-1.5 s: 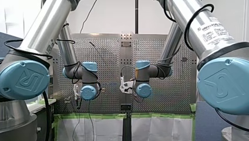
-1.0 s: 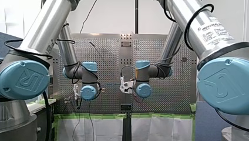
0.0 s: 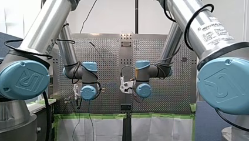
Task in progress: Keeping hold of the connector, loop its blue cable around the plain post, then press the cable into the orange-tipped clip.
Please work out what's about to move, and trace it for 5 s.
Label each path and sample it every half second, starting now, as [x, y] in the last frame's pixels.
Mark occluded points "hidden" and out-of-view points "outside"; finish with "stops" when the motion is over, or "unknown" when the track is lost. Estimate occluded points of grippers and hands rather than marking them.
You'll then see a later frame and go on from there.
blue cable with connector: [92, 103] [92, 103] [92, 103] [91, 104] [89, 104] [88, 105] [88, 105] [89, 102] [91, 97] [89, 88] [86, 80]
robot's left gripper: [98, 86] [98, 86] [98, 86] [98, 86] [95, 91] [95, 91] [95, 91] [97, 85] [97, 70] [94, 56] [90, 40]
robot's right gripper: [134, 83] [134, 83] [134, 83] [133, 83] [134, 83] [133, 83] [129, 85] [128, 81] [125, 63] [124, 52] [124, 52]

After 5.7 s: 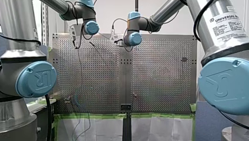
blue cable with connector: [84, 73] [83, 73] [81, 75] [78, 77] [76, 79] [76, 82] [77, 85] [78, 88] [82, 92] [86, 95] [85, 93]
robot's left gripper: [86, 29] [86, 33] [83, 35] [80, 34] [79, 38] [80, 44] [81, 50] [83, 55] [86, 60] stops
robot's right gripper: [119, 42] [120, 32] [121, 30] [120, 34] [120, 41] [121, 45] [121, 51] [120, 61] [120, 68] [119, 71] [120, 79]

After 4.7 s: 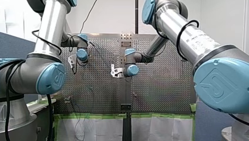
blue cable with connector: [86, 95] [85, 93] [88, 93] [88, 91] [88, 88] [89, 86] [89, 86] [90, 86] [91, 85] stops
robot's right gripper: [119, 74] [120, 84] [120, 97] [125, 115] [131, 119] [138, 121] [145, 129] [149, 127] [152, 115] stops

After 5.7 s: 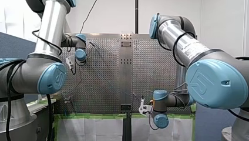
robot's left gripper: [83, 60] [84, 61] [82, 60] [81, 56] [83, 57] [81, 55] [81, 54] [84, 49] [80, 41] [80, 26] [86, 29]
robot's right gripper: [153, 105] [153, 99] [153, 99] [153, 99] [153, 99] [153, 99] [153, 99] [153, 99] [154, 99] [158, 100] [160, 100]

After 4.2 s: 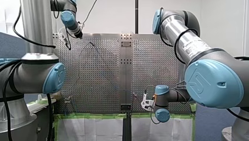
robot's left gripper: [80, 36] [82, 26] [89, 33] [95, 39] [98, 37] [97, 37] [94, 41] [91, 40] [89, 41] [89, 41] [93, 41]

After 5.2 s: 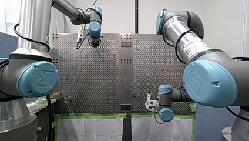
robot's left gripper: [96, 44] [99, 46] [100, 45] [101, 51] [99, 50] [99, 53] [96, 55] [97, 57] [96, 59] [97, 62] [98, 67]

